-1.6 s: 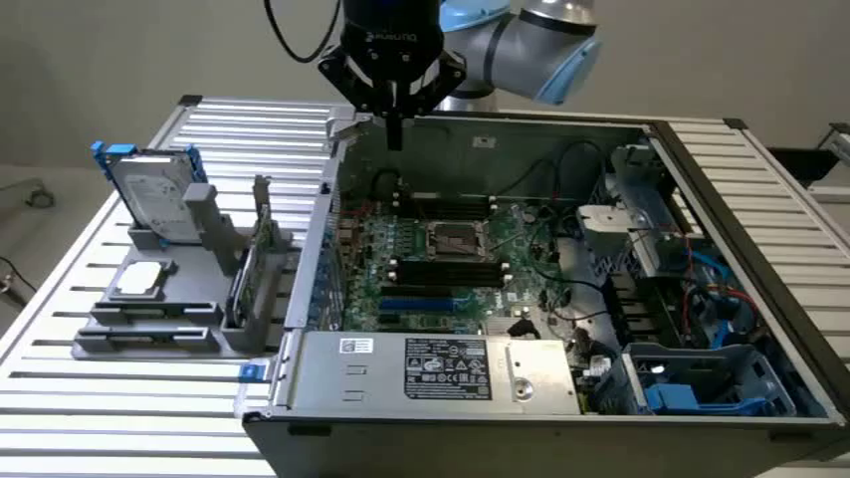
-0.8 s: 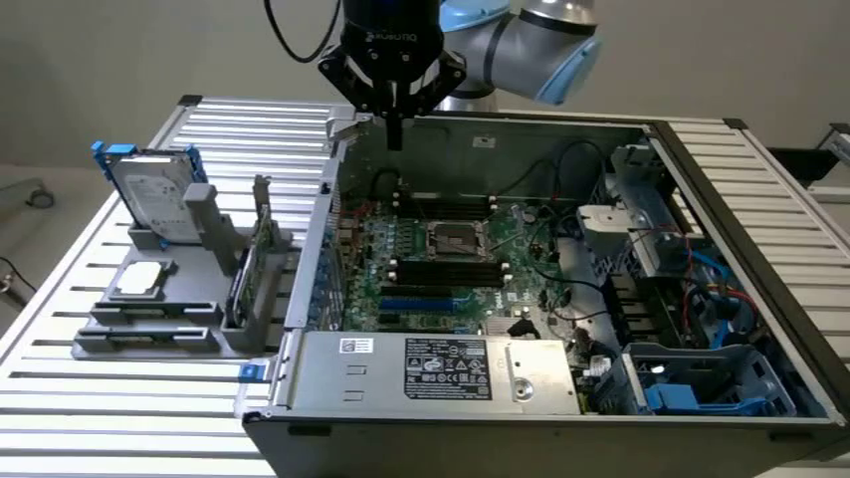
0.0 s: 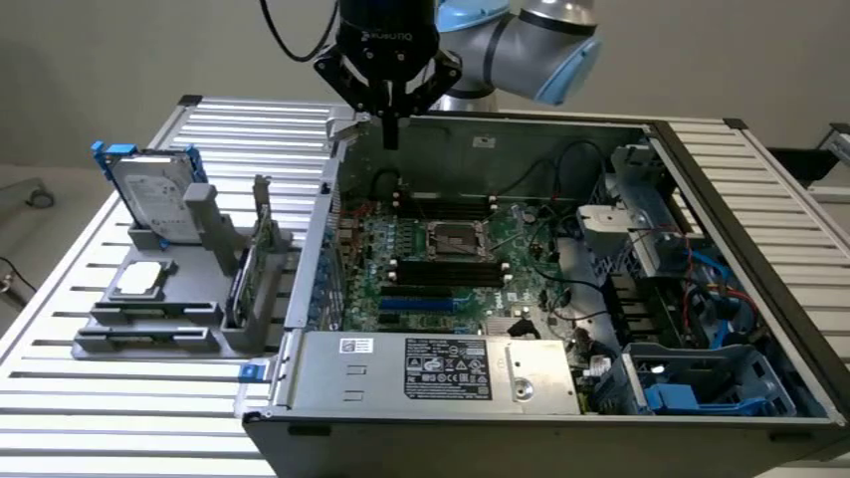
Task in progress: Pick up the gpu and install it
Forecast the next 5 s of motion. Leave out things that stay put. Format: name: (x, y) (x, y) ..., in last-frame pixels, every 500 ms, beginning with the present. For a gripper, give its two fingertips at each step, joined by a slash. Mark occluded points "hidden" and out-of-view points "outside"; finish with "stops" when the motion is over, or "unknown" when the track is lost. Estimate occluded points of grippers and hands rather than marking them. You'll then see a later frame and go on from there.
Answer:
gripper: (391, 143)/(391, 143) (373, 138)/(373, 138) (352, 132)/(352, 132) (331, 128)/(331, 128) (311, 126)/(310, 126) (291, 125)/(290, 125) (271, 123)/(270, 123) (250, 122)/(250, 122) (239, 121)/(238, 121) stops

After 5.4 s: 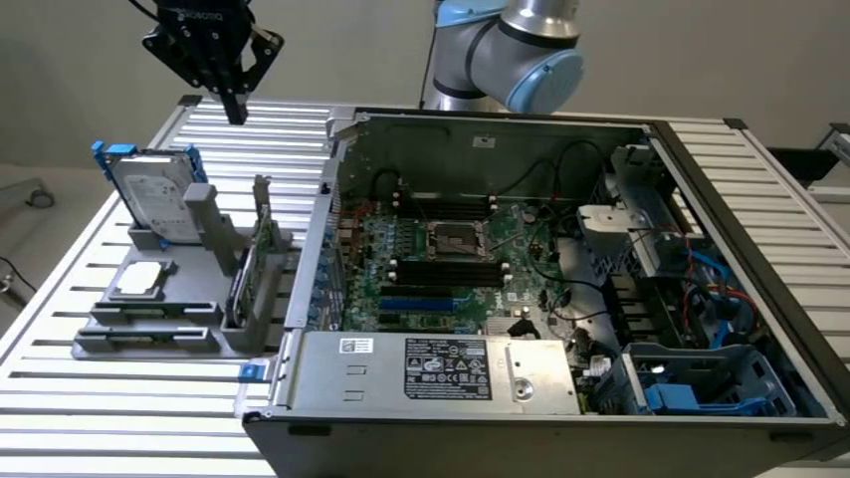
gripper: (239, 121)/(238, 121) (246, 122)/(231, 121) (250, 128)/(226, 126) (245, 142)/(220, 140) (241, 160)/(215, 158) (240, 173)/(214, 171) (241, 180)/(216, 179) (243, 188)/(218, 187) (245, 195)/(219, 194) (246, 202)/(221, 201) (247, 208)/(222, 208)

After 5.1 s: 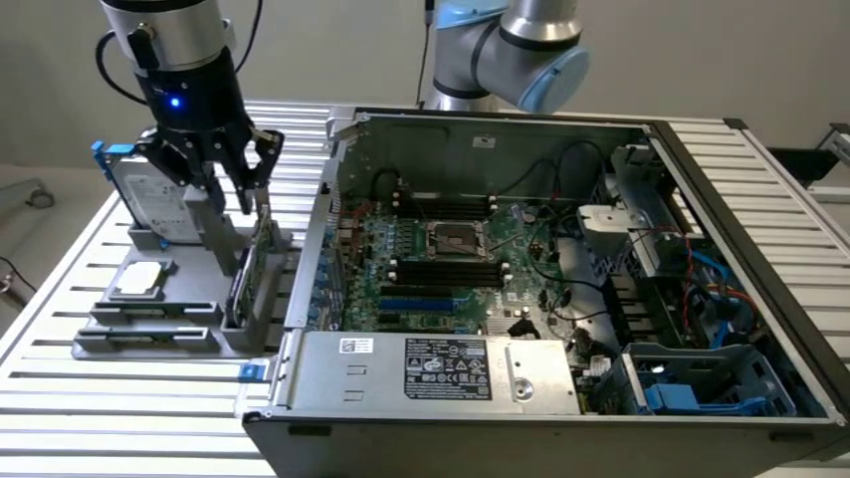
gripper: (248, 210)/(222, 210) (248, 217)/(222, 217) (248, 223)/(223, 223) (249, 230)/(225, 230) (251, 236)/(227, 236) (253, 242)/(229, 242) (255, 247)/(231, 247) (257, 252)/(234, 252) (259, 256)/(236, 257) (261, 261)/(237, 262) (261, 263)/(238, 263)

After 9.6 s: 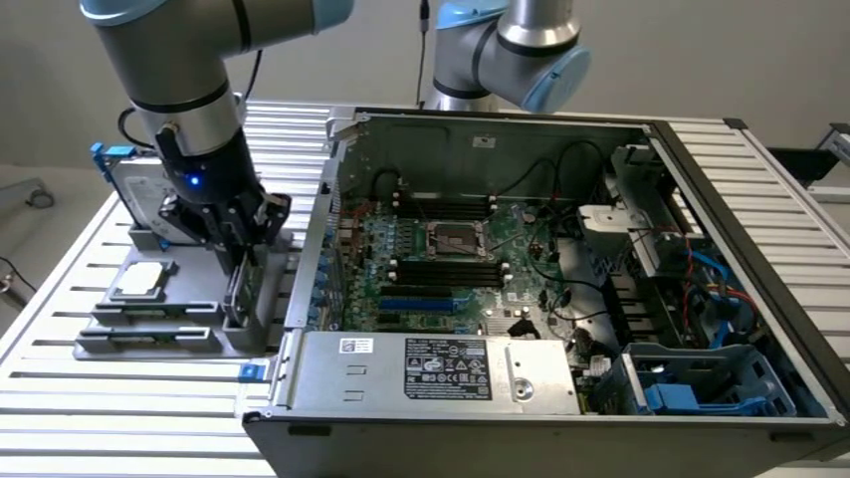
graphics card: (247, 267) (246, 263) (245, 258) (243, 252) (240, 242) (235, 228) (230, 215) (230, 202) (243, 191) (255, 179) (268, 167)
gripper: (255, 261)/(240, 261) (254, 256)/(240, 257) (254, 251)/(239, 251) (252, 243)/(237, 244) (249, 232)/(233, 233) (243, 218)/(227, 218) (238, 204)/(221, 204) (236, 190)/(218, 190) (246, 175)/(228, 175) (261, 158)/(242, 158) (279, 143)/(259, 143)

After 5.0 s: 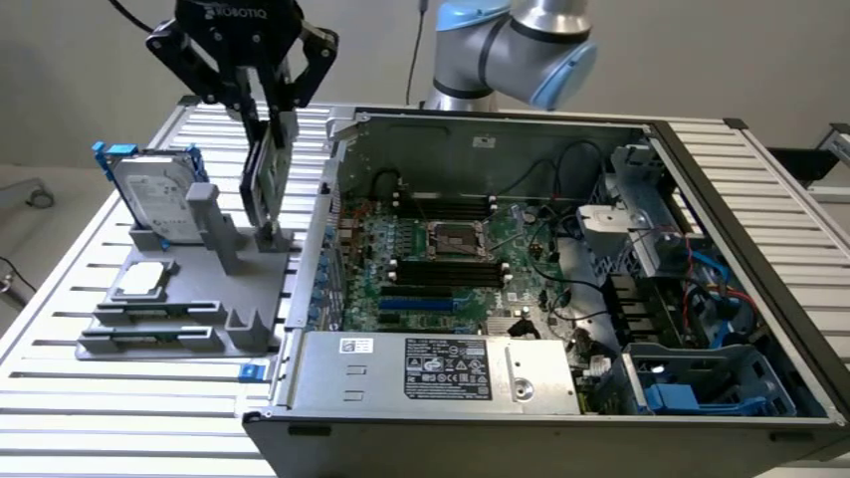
graphics card: (268, 167) (290, 165) (312, 163) (333, 161) (363, 170) (392, 179) (418, 188) (443, 194) (461, 199) (471, 202) (471, 202)
gripper: (279, 143)/(259, 143) (301, 141)/(281, 141) (324, 142)/(304, 142) (348, 143)/(328, 143) (374, 149)/(355, 148) (399, 158)/(381, 157) (424, 166)/(405, 166) (447, 174)/(430, 173) (470, 181)/(452, 180) stops

